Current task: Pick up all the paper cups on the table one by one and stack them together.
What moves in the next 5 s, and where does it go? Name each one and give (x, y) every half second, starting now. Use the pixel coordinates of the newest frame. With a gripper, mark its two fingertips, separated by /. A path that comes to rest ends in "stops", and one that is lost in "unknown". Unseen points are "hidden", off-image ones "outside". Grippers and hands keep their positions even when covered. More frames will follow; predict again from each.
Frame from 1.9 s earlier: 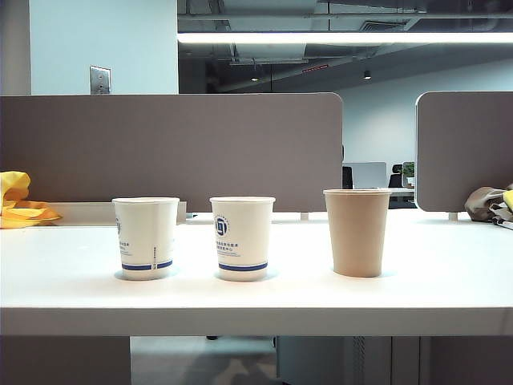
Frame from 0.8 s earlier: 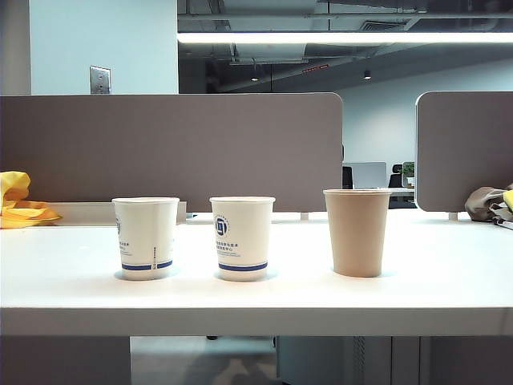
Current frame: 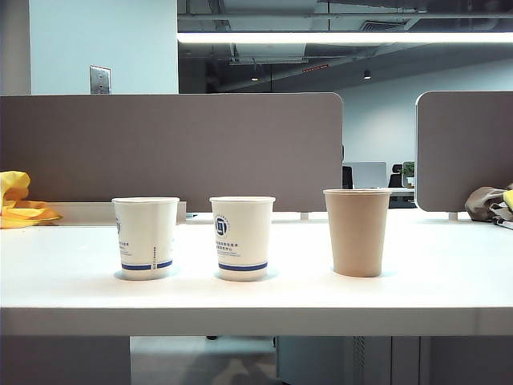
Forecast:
white paper cup with blue stripe: (146, 237) (146, 237) (146, 237) (146, 237) (146, 237) (146, 237) (145, 237) (146, 237) (156, 227) (166, 205) (175, 132)
brown paper cup: (358, 232) (358, 232) (358, 232) (358, 232) (358, 232) (358, 232) (358, 232) (361, 231) (370, 229) (361, 206) (312, 137)
robot's left gripper: outside outside outside (90, 109)/(94, 106) (101, 162)/(104, 159) (103, 187)/(114, 180) (107, 214)/(118, 207) (110, 216)/(121, 209) (132, 221)/(134, 220) (142, 215)/(143, 214) (155, 124)/(156, 123)
robot's right gripper: outside outside outside (423, 92)/(430, 96) (394, 143)/(406, 148) (384, 165)/(402, 173) (383, 187)/(400, 195) (378, 197)/(395, 204) (379, 208)/(387, 211) (376, 199)/(377, 200) (326, 118)/(327, 118)

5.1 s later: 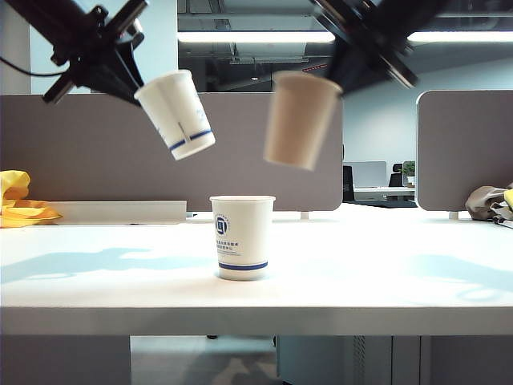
white paper cup with blue stripe: (177, 114) (178, 95) (181, 87) (193, 83) (215, 112) (222, 148) (237, 201) (240, 212) stops
brown paper cup: (300, 120) (260, 139) (247, 162) (242, 211) (241, 223) stops
robot's left gripper: (156, 112)/(157, 111) (157, 91)/(158, 91) (161, 88)/(161, 88) (176, 84)/(177, 83) (193, 111)/(194, 111) (196, 152)/(197, 152) (207, 160)/(226, 145) (196, 164)/(198, 163) (176, 116)/(177, 116) (154, 8)/(155, 8) outside
robot's right gripper: (310, 103)/(311, 104) (266, 109)/(267, 109) (255, 142)/(256, 143) (247, 151)/(258, 158) (264, 110)/(291, 124) (274, 92)/(301, 106) (276, 95)/(303, 110) (317, 123)/(319, 124) (323, 89)/(323, 89) outside outside

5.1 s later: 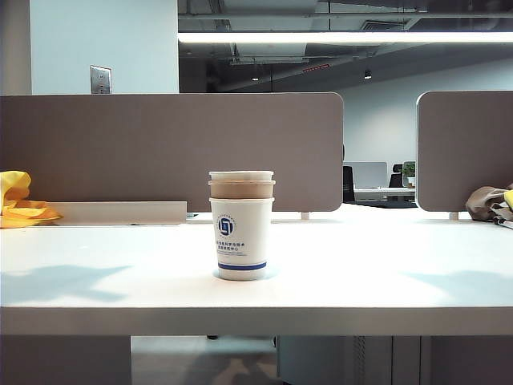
robot's left gripper: outside outside (36, 13)/(37, 13) (31, 79)/(32, 79) (30, 103)/(31, 103) (31, 103)/(31, 102) (25, 93)/(26, 93) (1, 23)/(1, 23) outside outside outside
robot's right gripper: outside outside outside (454, 60)/(454, 60) (461, 79)/(461, 79) (461, 79)/(461, 79) (461, 79)/(461, 79) (488, 35)/(488, 35) outside outside outside

